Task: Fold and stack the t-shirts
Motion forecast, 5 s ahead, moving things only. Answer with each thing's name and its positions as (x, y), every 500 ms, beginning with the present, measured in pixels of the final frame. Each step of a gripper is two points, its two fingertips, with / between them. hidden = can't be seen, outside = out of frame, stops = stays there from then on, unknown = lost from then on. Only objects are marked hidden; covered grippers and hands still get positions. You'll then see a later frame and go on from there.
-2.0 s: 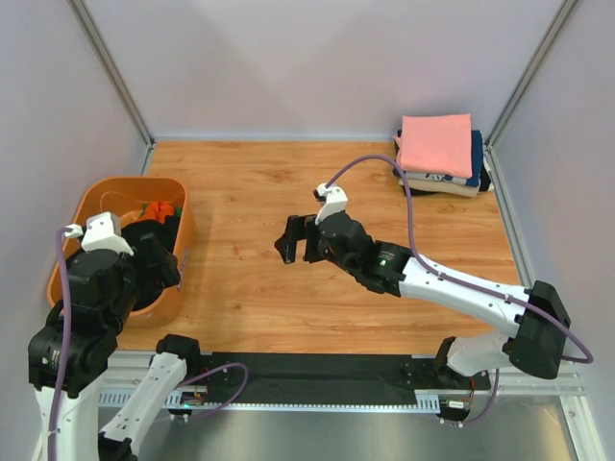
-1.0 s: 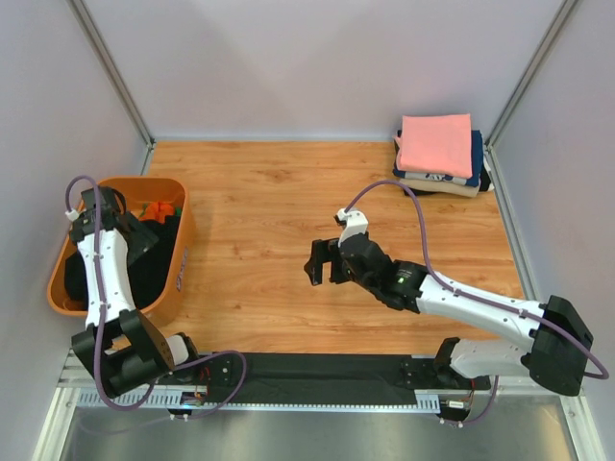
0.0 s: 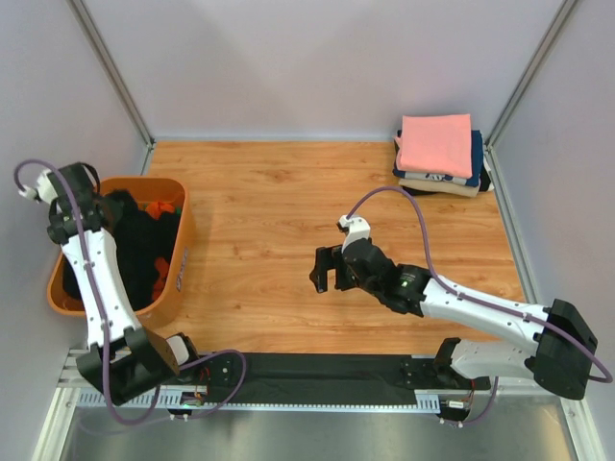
black t-shirt: (127, 252) (238, 196) (305, 260) (309, 255) (316, 242) (323, 228) (327, 225) (328, 225) (328, 225) (329, 225) (332, 218)
robot's left gripper: (114, 217)/(114, 217) (180, 104)/(180, 104) (212, 238)/(238, 225) (228, 284)/(253, 273) (242, 292)/(269, 280) (265, 223)/(272, 221) (224, 225)/(252, 216) (218, 285)/(245, 275) (220, 275)/(245, 265) (233, 259)/(234, 259) (221, 226)/(221, 226)
robot's right gripper: (311, 276)/(342, 267) (341, 246)/(376, 243) (398, 233)/(433, 238) (392, 254)/(423, 267) (393, 252)/(417, 265) (396, 267)/(396, 267) (411, 265)/(411, 265) (411, 264)/(411, 264) (410, 267)/(410, 267) (410, 268)/(410, 268) (424, 236)/(424, 237)

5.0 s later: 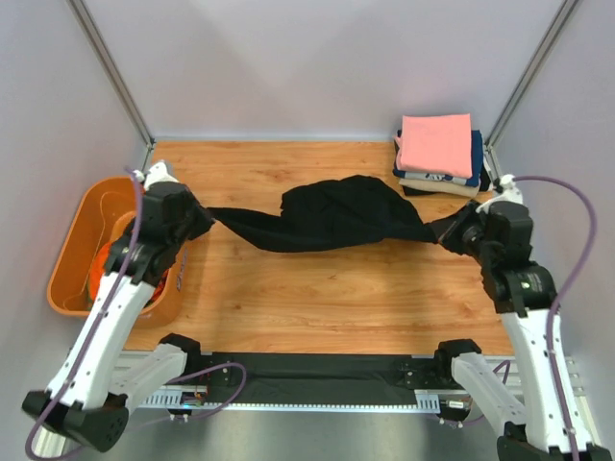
black t-shirt: (332, 217) (366, 263) (363, 277) (334, 255) (334, 254) (334, 252) (332, 246) (332, 240) stops
robot's left gripper: (211, 213)/(211, 213) (150, 196)/(150, 196) (100, 171)/(100, 171) (210, 164)/(211, 164) (222, 172)/(233, 167) (242, 244)/(251, 241) (236, 229)/(242, 227) (235, 222)/(242, 219) (209, 276)/(218, 269) (210, 283)/(222, 275) (206, 280)/(219, 272)
robot's right gripper: (433, 224)/(434, 224) (531, 219)/(532, 219) (605, 204)/(605, 204) (385, 107)/(393, 108) (369, 142)/(399, 145) (372, 217)/(402, 222) (381, 218)/(408, 224) (376, 175)/(404, 177) (369, 251)/(400, 257) (371, 339)/(400, 348) (379, 356)/(381, 356)

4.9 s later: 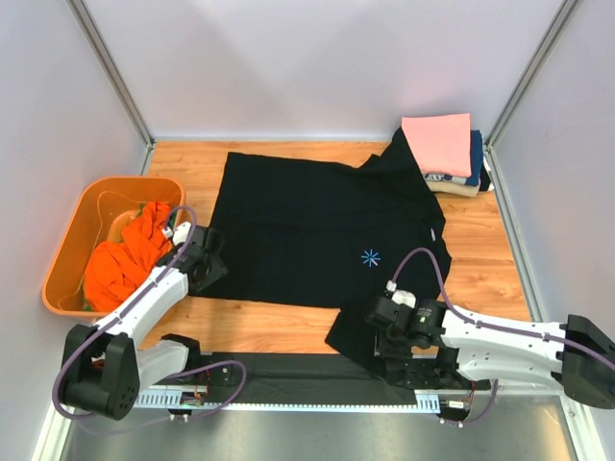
black t-shirt: (332, 240) (332, 232) (333, 230) (333, 230) (333, 230) (333, 230) (333, 230) (333, 230) (333, 229) (341, 216) (336, 208)
orange plastic basket: (119, 250) (119, 250) (129, 245) (135, 246) (136, 251) stops
robot's left gripper: (207, 282)/(220, 273) (210, 277)/(220, 270) (218, 282)/(227, 277) (223, 302)/(239, 295) (219, 279)/(236, 274) (232, 324)/(251, 320) (223, 310)/(244, 302) (216, 307)/(235, 299) (228, 294)/(228, 294) (231, 247)/(231, 247) (227, 223)/(227, 223)
robot's right gripper: (375, 357)/(385, 358) (401, 297)/(401, 297) (435, 283)/(435, 283) (426, 280)/(426, 280) (423, 279)/(423, 279) (420, 281)/(420, 281) (419, 281)/(419, 281) (418, 280)/(418, 280) (418, 280)/(418, 280) (421, 241)/(421, 241) (412, 195)/(412, 195)

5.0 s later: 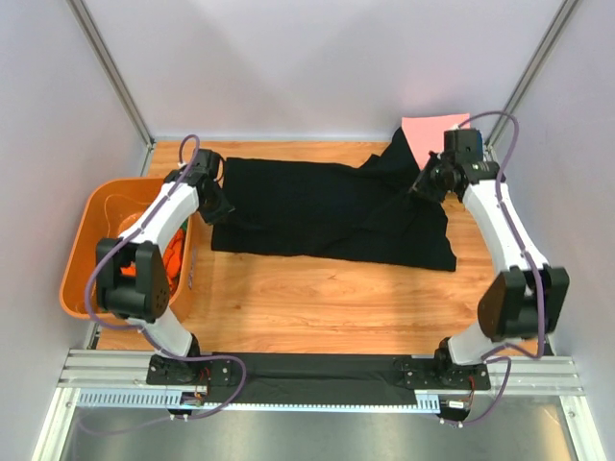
black t-shirt: (336, 208) (336, 208) (336, 208) (336, 208) (336, 208) (336, 208) (338, 208) (347, 214) (348, 240) (351, 262) (351, 268)
orange plastic basket: (132, 252) (131, 252) (130, 252) (130, 252) (128, 251) (125, 250) (128, 246) (118, 250) (117, 252) (118, 253) (131, 257)
robot's left gripper: (226, 221)/(226, 221) (218, 206)/(233, 197) (230, 253)/(246, 246) (227, 262)/(244, 254) (222, 254)/(238, 244) (220, 252)/(234, 243) (228, 240)/(228, 240) (223, 246)/(223, 246) (220, 276)/(220, 276) (220, 298)/(227, 293) (205, 264)/(220, 255)
robot's right gripper: (410, 192)/(410, 192) (401, 173)/(427, 183) (425, 253)/(444, 272) (430, 249)/(446, 267) (431, 244)/(445, 260) (437, 252)/(438, 253) (437, 252)/(437, 252) (459, 245)/(459, 245) (473, 273)/(473, 274) (476, 272)/(481, 304) (430, 211)/(456, 235)

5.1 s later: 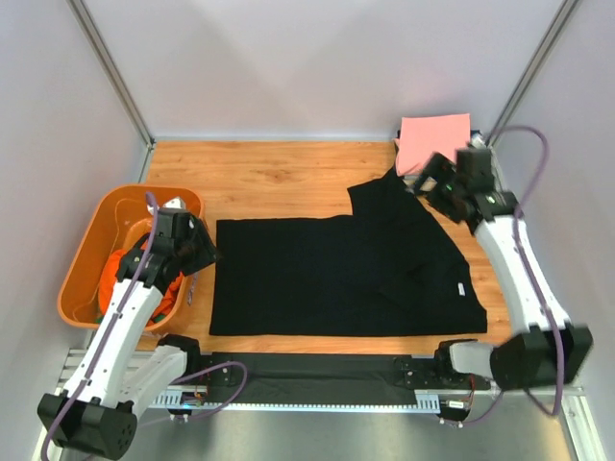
black t-shirt: (351, 269) (351, 269) (351, 269) (351, 269) (350, 271) (349, 272) (349, 273) (349, 273) (349, 275) (350, 281) (350, 293)
robot's left gripper: (204, 261)/(219, 253) (212, 257)/(225, 251) (216, 259)/(228, 254) (231, 234)/(243, 230) (235, 237)/(247, 232) (215, 232)/(228, 227) (217, 220)/(230, 214) (221, 224)/(228, 221) (227, 222)/(227, 222) (221, 228)/(221, 228) (214, 260)/(214, 260)
robot's right gripper: (409, 189)/(438, 208) (361, 165)/(390, 171) (363, 183)/(379, 186) (369, 191)/(369, 191) (384, 192)/(384, 193) (381, 205)/(381, 205) (378, 210)/(378, 210) (376, 212)/(377, 212) (380, 213)/(380, 213) (418, 223)/(418, 223) (433, 273)/(433, 273)

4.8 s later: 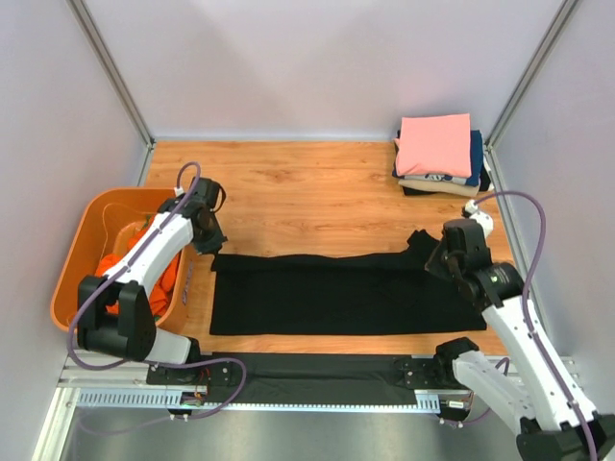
black t-shirt: (350, 293) (350, 294) (344, 290) (322, 276) (308, 266) (309, 252) (311, 242) stops
robot's left gripper: (215, 251)/(215, 251) (213, 272)/(219, 269) (220, 273)/(232, 269) (256, 280)/(260, 279) (284, 303)/(286, 303) (305, 302)/(310, 301) (290, 289)/(296, 288) (255, 303)/(278, 300) (256, 326)/(275, 323) (268, 329)/(280, 326) (275, 337)/(275, 337)
robot's right gripper: (431, 259)/(431, 259) (421, 288)/(435, 304) (408, 276)/(429, 302) (373, 253)/(392, 268) (319, 199)/(335, 209) (308, 172)/(323, 180) (314, 147)/(335, 158) (341, 207)/(368, 215) (346, 325)/(368, 330) (339, 337)/(344, 339) (349, 342)/(349, 342)

